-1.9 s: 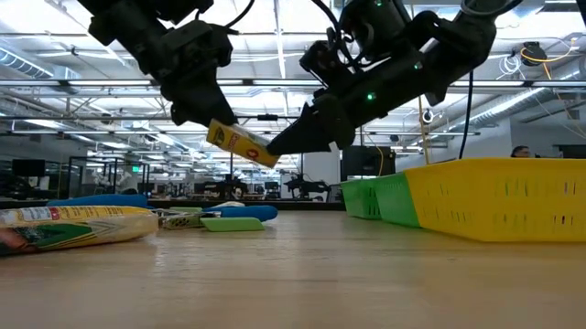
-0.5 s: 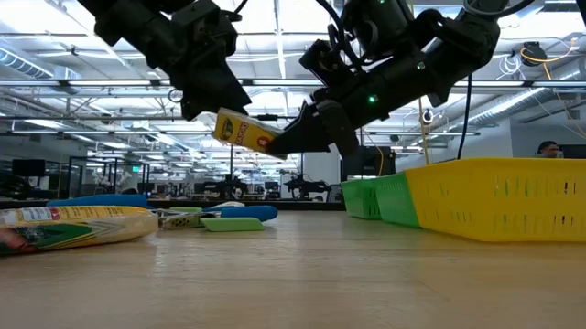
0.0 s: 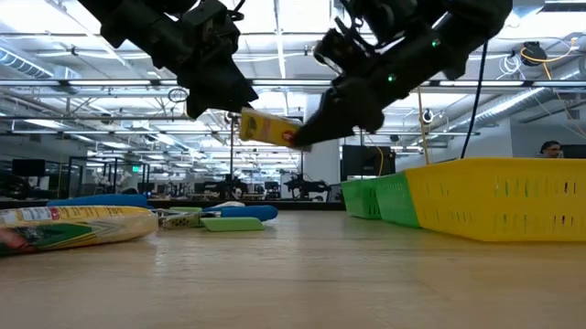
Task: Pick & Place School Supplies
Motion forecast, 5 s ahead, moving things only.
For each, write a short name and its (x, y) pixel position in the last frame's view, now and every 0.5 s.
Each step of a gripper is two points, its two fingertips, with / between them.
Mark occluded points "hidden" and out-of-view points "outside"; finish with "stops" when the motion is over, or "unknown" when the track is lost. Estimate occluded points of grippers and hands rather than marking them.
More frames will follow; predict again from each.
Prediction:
yellow cardboard box: (275, 130) (342, 131) (373, 146) (386, 168) hidden hidden hidden hidden hidden hidden hidden
robot's left gripper: (254, 111)/(257, 100) (257, 106)/(260, 96) (263, 98)/(266, 87) (267, 92)/(269, 81) (268, 91)/(270, 79) (268, 91)/(270, 79) (268, 91)/(270, 79) (267, 91)/(269, 80) (240, 150)/(244, 145) (219, 205)/(247, 196) (182, 214)/(208, 217)
robot's right gripper: (297, 161)/(297, 159) (362, 149)/(363, 148) (390, 178)/(391, 178) (401, 192)/(402, 191) (398, 189)/(400, 189) (387, 186)/(390, 187) (382, 193)/(384, 193) (369, 128)/(369, 130) (378, 99)/(375, 102) stops

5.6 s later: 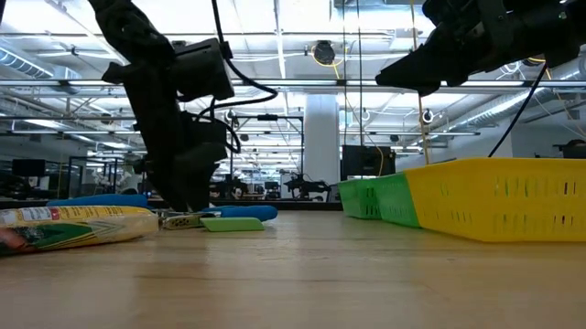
yellow spaghetti packet: (202, 211) (202, 208) (199, 206) (186, 208) (177, 210) stops
robot's left gripper: (185, 216)/(203, 219) (221, 175)/(233, 175) (213, 170)/(219, 181) (184, 196)/(189, 200) (173, 191)/(172, 191) (199, 178)/(185, 188) (189, 191)/(174, 206) (205, 182)/(206, 194) (175, 195)/(168, 205) (159, 198)/(150, 208) (169, 200)/(159, 208)
robot's right gripper: (377, 97)/(374, 100) (378, 102)/(375, 105) (378, 104)/(375, 106) (378, 104)/(375, 107) (378, 106)/(376, 109) (379, 108)/(377, 111) (379, 108)/(377, 111) (380, 109)/(378, 112) (385, 115)/(383, 117) stops

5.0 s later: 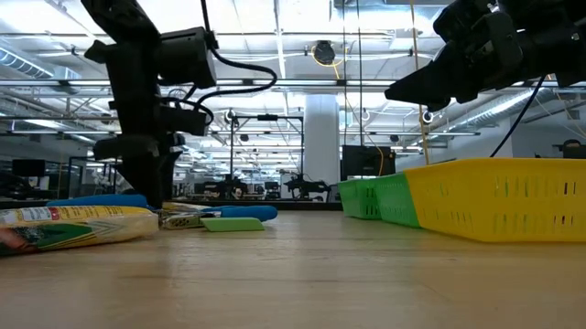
yellow spaghetti packet: (175, 210) (176, 210) (176, 210) (182, 209) (188, 208) (232, 155) (259, 119) (266, 109) stops
robot's left gripper: (169, 200)/(159, 208) (157, 206)/(148, 211) (159, 221)/(150, 227) (164, 222)/(156, 226) (178, 217)/(176, 220) (228, 164)/(226, 170) (263, 112)/(263, 120) (264, 110)/(263, 119) (265, 108)/(264, 118) (267, 109)/(267, 118) (268, 95)/(273, 98)
robot's right gripper: (385, 111)/(382, 114) (386, 110)/(381, 116) (386, 109)/(381, 116) (386, 109)/(381, 116) (386, 109)/(381, 116) (381, 109)/(380, 118) (352, 108)/(356, 124) (286, 107)/(296, 130) (264, 112)/(273, 132) (267, 121)/(271, 129) (268, 118)/(270, 124)

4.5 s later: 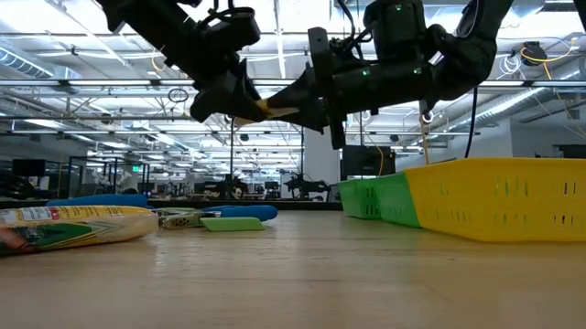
yellow spaghetti packet: (266, 109) (265, 106) (328, 114) (383, 135) (394, 150) (388, 154) (385, 155) (385, 160) (385, 174) hidden hidden
robot's left gripper: (267, 109)/(267, 118) (268, 95)/(273, 98) (260, 55)/(252, 40) (250, 65)/(249, 47) (253, 47)/(253, 27) stops
robot's right gripper: (267, 121)/(271, 129) (268, 118)/(270, 124) (321, 120)/(323, 124) (385, 152)/(388, 155) (394, 161)/(396, 163) (385, 167)/(387, 169) (382, 173)/(385, 174) (381, 171)/(385, 173) (380, 171)/(386, 174) (380, 173)/(385, 179) (382, 183)/(389, 190)

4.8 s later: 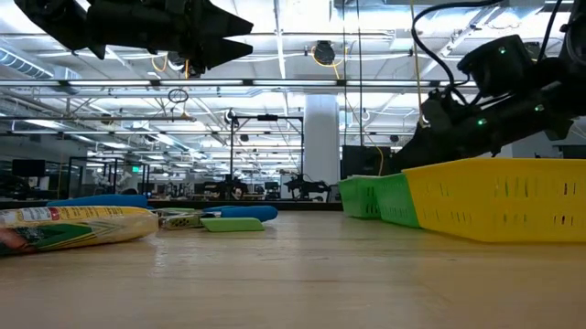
yellow and green spaghetti packet: (73, 228) (73, 228) (73, 228) (73, 228) (73, 228) (73, 228) (73, 228) (72, 227) (69, 221) (74, 228) (99, 213)
robot's left gripper: (253, 49)/(253, 28) (253, 48)/(253, 29) (253, 48)/(253, 29) (253, 48)/(253, 29) (253, 49)/(251, 18) (245, 71)/(243, 33) (208, 79)/(188, 25) (93, 177)/(75, 148) (24, 262)/(12, 277) outside (85, 219)/(78, 222)
robot's right gripper: (382, 183)/(389, 191) (375, 165)/(380, 173) (376, 130)/(374, 137) (377, 103)/(370, 110) (373, 81)/(366, 91) (375, 86)/(368, 96) (375, 85)/(368, 95) (372, 78)/(365, 88) (363, 45)/(357, 59) stops

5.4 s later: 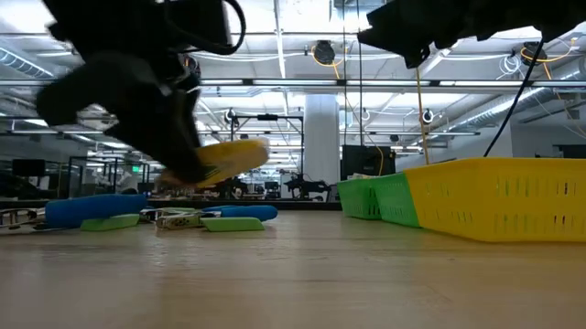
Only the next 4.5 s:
yellow and green spaghetti packet: (211, 164) (257, 134) (302, 103) (320, 98) (321, 97) (322, 97) (334, 107) (354, 123) (376, 137) (397, 151)
robot's left gripper: (209, 171)/(205, 178) (275, 120)/(275, 130) (299, 99)/(299, 109) (312, 98)/(313, 107) (313, 95)/(315, 104) (312, 94)/(316, 104) (308, 83)/(314, 96) (294, 96)/(304, 94) (246, 84)/(256, 66) (247, 82)/(256, 63)
robot's right gripper: (361, 49)/(356, 62) (337, 106)/(340, 115) (324, 109)/(329, 128) (323, 106)/(327, 123) (323, 107)/(325, 117) (324, 110)/(325, 116) (332, 123)/(333, 126) (371, 135)/(373, 137) (392, 152)/(393, 153) (402, 168)/(403, 168)

